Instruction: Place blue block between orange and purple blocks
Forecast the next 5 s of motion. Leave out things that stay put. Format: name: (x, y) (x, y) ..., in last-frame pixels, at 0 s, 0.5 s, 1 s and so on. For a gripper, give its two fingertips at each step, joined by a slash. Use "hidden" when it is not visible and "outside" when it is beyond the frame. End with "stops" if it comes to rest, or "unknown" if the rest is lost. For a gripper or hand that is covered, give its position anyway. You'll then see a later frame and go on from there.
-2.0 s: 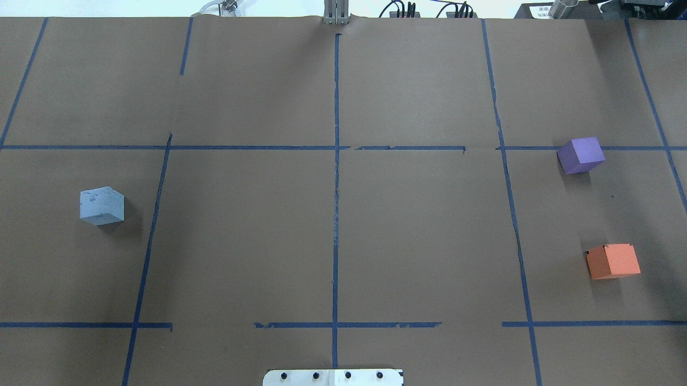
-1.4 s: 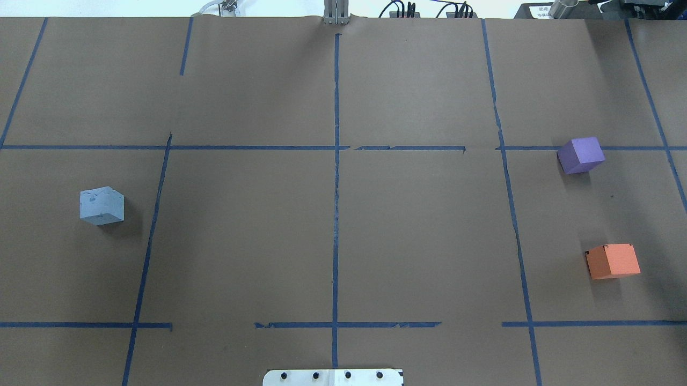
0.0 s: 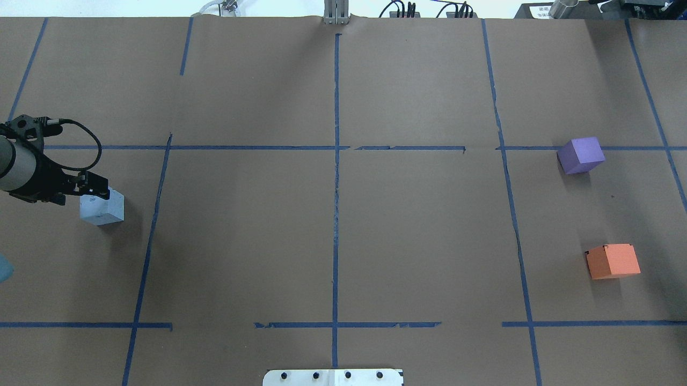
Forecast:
light blue block: (102, 206) (103, 205) (111, 202) (187, 172) (289, 174) (354, 188) (363, 200) (341, 194) (336, 193) stops
robot's left gripper: (64, 200)/(106, 195) (75, 216)/(116, 212) (100, 211)/(125, 209) (167, 172)/(191, 171) (277, 186)/(303, 184) (366, 208)/(393, 205) (350, 213)/(375, 211) (325, 205)/(350, 204) (274, 175)/(316, 174) (165, 133)/(210, 139) (39, 110)/(84, 121)
robot's right gripper: outside outside outside outside outside outside outside outside outside (599, 142)/(637, 129) (464, 150)/(505, 143)

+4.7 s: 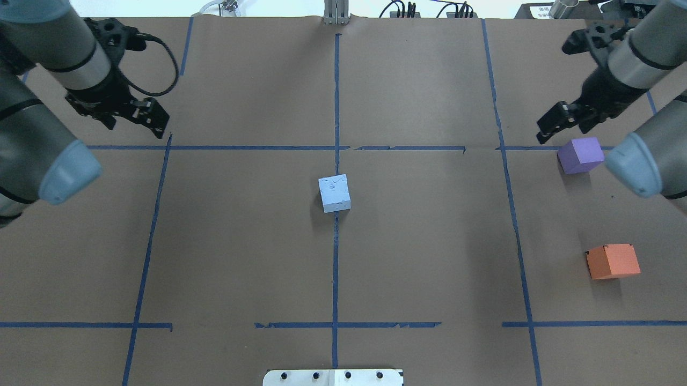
light blue block: (334, 193) (334, 193) (334, 193) (335, 193) (336, 193) (352, 184) (385, 163) (531, 161) (613, 186) (609, 190) (590, 207)
robot's left gripper: (116, 124)/(161, 133) outside/(30, 117) outside outside stops
robot's right gripper: (539, 141)/(578, 131) (415, 159)/(458, 154) (337, 175)/(380, 172) (320, 186)/(360, 183) (322, 198)/(360, 194) (326, 196)/(353, 193) (374, 168)/(399, 167) (510, 164)/(535, 159) (599, 189)/(624, 185) (597, 194)/(623, 193) (590, 198)/(630, 194)

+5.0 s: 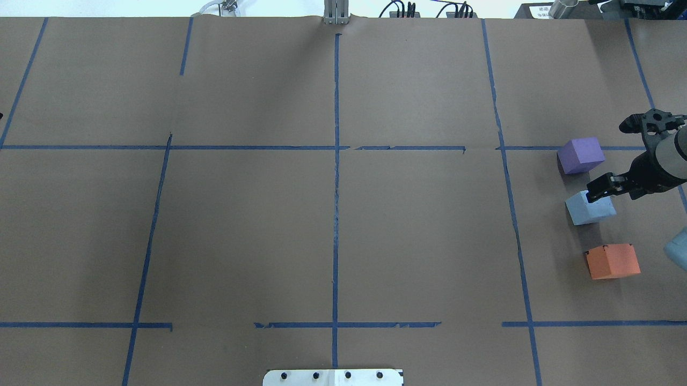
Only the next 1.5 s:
robot's right gripper: (590, 198)/(630, 194) (616, 184)/(657, 179) outside outside

